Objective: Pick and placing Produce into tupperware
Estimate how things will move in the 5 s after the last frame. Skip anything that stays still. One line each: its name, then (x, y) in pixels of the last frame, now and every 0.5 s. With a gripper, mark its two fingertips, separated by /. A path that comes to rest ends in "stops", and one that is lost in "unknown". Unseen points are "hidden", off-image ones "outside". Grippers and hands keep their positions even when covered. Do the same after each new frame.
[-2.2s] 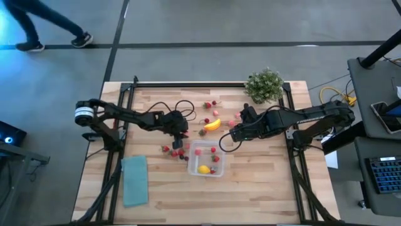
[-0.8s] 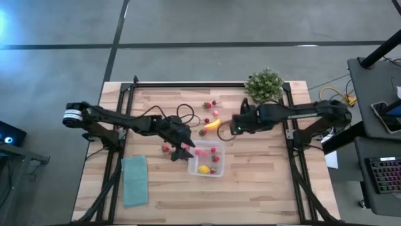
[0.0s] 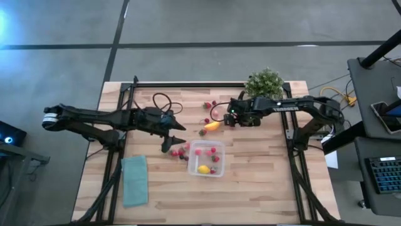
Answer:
robot's left gripper: (185, 129)/(185, 140) (185, 129)/(186, 140) (185, 129)/(186, 140) (184, 129)/(184, 140) (180, 128)/(180, 138) (175, 126)/(174, 137) (177, 129)/(177, 140) (170, 142)/(168, 152) (169, 141)/(167, 152) (168, 144)/(166, 155) (169, 147)/(168, 152)
robot's right gripper: (230, 125)/(239, 125) (227, 126)/(235, 125) (229, 124)/(234, 123) (224, 124)/(228, 123) (214, 146)/(218, 143) (216, 144)/(225, 140) (229, 125)/(238, 122) (232, 117)/(242, 114) stops

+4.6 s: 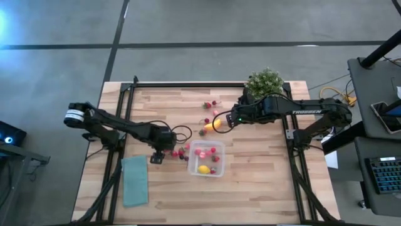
red strawberry: (165, 150) hidden hidden (188, 148) (195, 154) (197, 157) (198, 160) stops
robot's left gripper: (167, 145)/(165, 155) (169, 147)/(168, 152) (170, 141)/(170, 146) (191, 150)/(189, 155) (200, 153)/(197, 158) (205, 153)/(202, 161) (196, 139)/(193, 152) (180, 129)/(179, 141) (173, 126)/(173, 139) stops

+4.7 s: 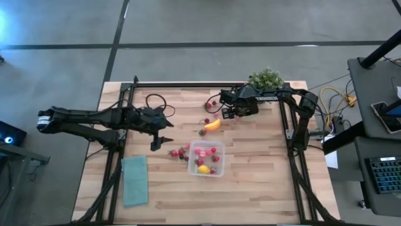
robot's left gripper: (173, 126)/(173, 138) (173, 125)/(174, 138) (173, 124)/(174, 137) (173, 124)/(174, 137) (173, 124)/(174, 137) (168, 134)/(167, 146) (175, 144)/(173, 155) (177, 147)/(175, 158) (176, 148)/(175, 160) (176, 149)/(176, 159) (178, 146)/(178, 151)
robot's right gripper: (233, 117)/(241, 115) (234, 116)/(240, 115) (235, 116)/(238, 116) (222, 124)/(225, 122) (213, 156)/(217, 153) (209, 140)/(216, 133) (219, 108)/(226, 101) (223, 98)/(231, 91) stops

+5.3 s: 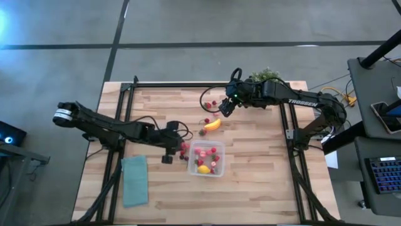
red strawberry: (182, 146) (196, 156) stops
robot's left gripper: (185, 142)/(184, 148) (200, 154)/(197, 159) (194, 143)/(190, 155) (180, 139)/(180, 151) (180, 141)/(180, 153) (178, 140)/(179, 152) (176, 140)/(177, 151) (174, 138)/(175, 149) stops
robot's right gripper: (223, 101)/(231, 94) (226, 105)/(234, 98) (227, 105)/(234, 98) (229, 111)/(236, 103) (228, 122)/(231, 113) (223, 130)/(224, 121) (218, 131)/(218, 122) (215, 128)/(214, 119) (214, 129)/(212, 120) stops

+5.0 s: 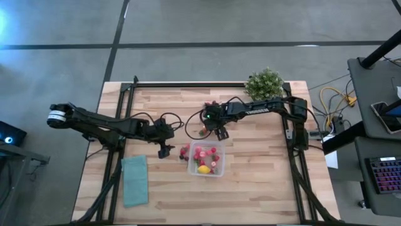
robot's left gripper: (174, 135)/(175, 146) (174, 135)/(175, 146) (174, 135)/(175, 146) (174, 135)/(176, 146) (174, 134)/(176, 145) (176, 134)/(177, 145) (177, 136)/(179, 147) (184, 141)/(184, 153) (185, 146)/(186, 157) (185, 148)/(186, 156) (186, 148)/(187, 153)
robot's right gripper: (214, 130)/(211, 121) (214, 129)/(212, 121) (214, 128)/(213, 122) (211, 125)/(211, 119) (213, 147)/(212, 141) (214, 157)/(212, 149) (213, 133)/(214, 123) (213, 115)/(217, 106) (217, 118)/(220, 109) stops

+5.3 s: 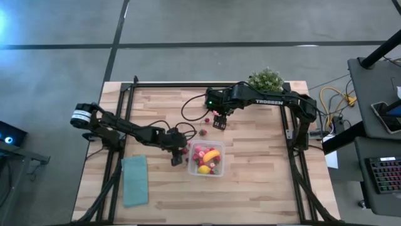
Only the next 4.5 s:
red strawberry: (184, 151) (188, 144) (206, 151) stops
robot's left gripper: (186, 148)/(187, 153) (189, 142)/(188, 147) (200, 152)/(198, 160) (194, 143)/(192, 154) (185, 144)/(184, 153) (174, 137)/(175, 146) (167, 131)/(168, 141) stops
robot's right gripper: (218, 119)/(220, 110) (220, 118)/(223, 109) (224, 118)/(227, 109) (225, 116)/(229, 107) (223, 114)/(227, 105) (217, 117)/(218, 108) (215, 115)/(217, 107) stops

